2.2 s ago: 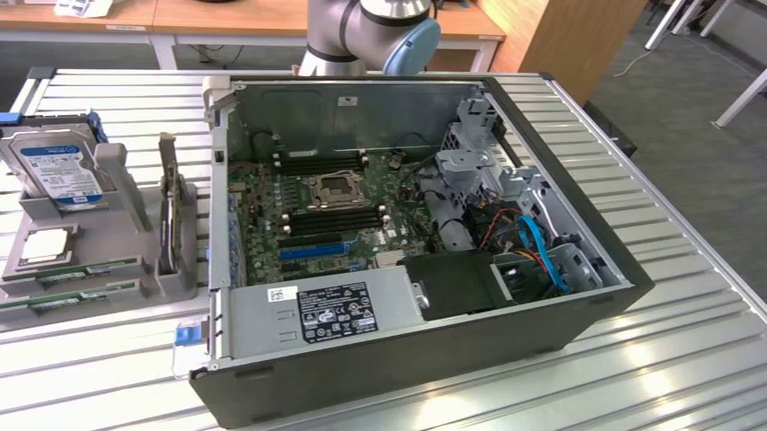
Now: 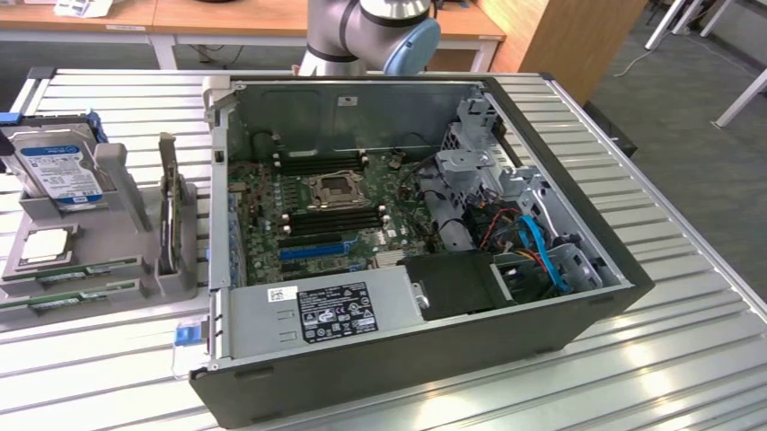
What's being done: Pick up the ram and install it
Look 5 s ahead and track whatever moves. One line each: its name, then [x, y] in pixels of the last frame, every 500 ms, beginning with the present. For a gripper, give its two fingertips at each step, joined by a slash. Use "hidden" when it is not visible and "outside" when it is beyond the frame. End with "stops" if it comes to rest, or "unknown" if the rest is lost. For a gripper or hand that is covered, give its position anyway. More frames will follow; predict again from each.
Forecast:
black robot gripper: [4, 170]/[12, 150] [7, 174]/[15, 154] [10, 177]/[17, 157] [13, 181]/[20, 161] [16, 184]/[23, 165] [18, 188]/[25, 169] [22, 193]/[29, 174] [26, 198]/[32, 179] [29, 202]/[35, 183] [31, 207]/[37, 187] [35, 212]/[41, 192]

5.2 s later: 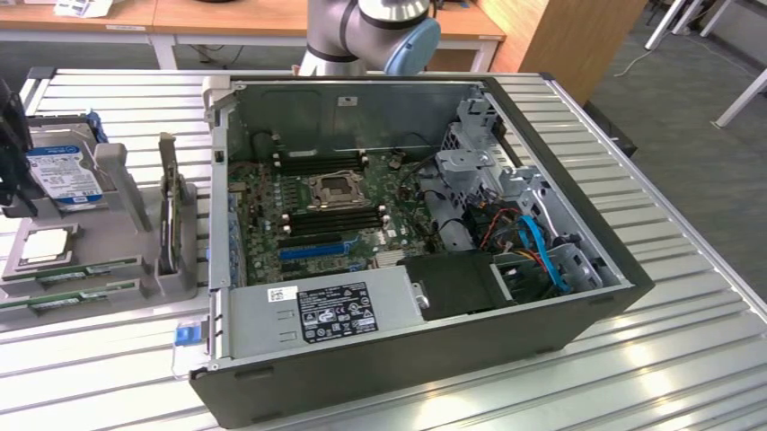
black robot gripper: [36, 214]/[42, 194] [38, 218]/[45, 198] [41, 221]/[47, 201] [43, 225]/[49, 205] [46, 228]/[52, 208] [49, 232]/[55, 211] [48, 235]/[54, 214] [47, 238]/[53, 217] [46, 242]/[52, 220] [45, 245]/[51, 224] [43, 250]/[49, 228]

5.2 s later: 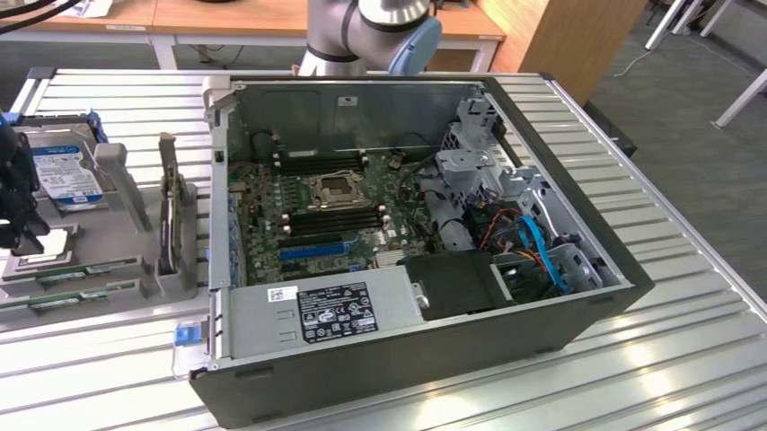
black robot gripper: [42, 251]/[48, 230] [42, 254]/[48, 232] [41, 257]/[47, 235] [41, 259]/[47, 238] [41, 261]/[47, 239] [44, 265]/[50, 243] [46, 269]/[52, 246] [49, 272]/[55, 249] [52, 276]/[57, 253] [55, 279]/[60, 256] [56, 281]/[61, 259]

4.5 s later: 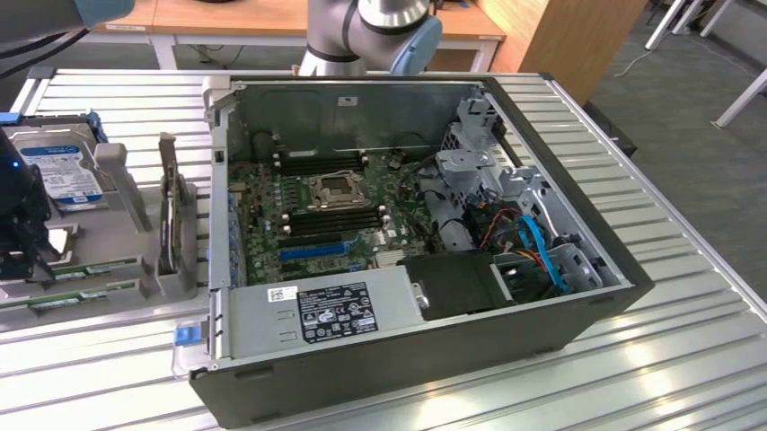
black robot gripper: [55, 279]/[60, 256] [56, 281]/[61, 259] [59, 284]/[63, 262] [60, 287]/[65, 265] [62, 289]/[67, 268] [63, 290]/[68, 269] [64, 291]/[69, 271] [67, 291]/[72, 271] [74, 291]/[79, 271] [79, 290]/[84, 270] [84, 290]/[88, 269]

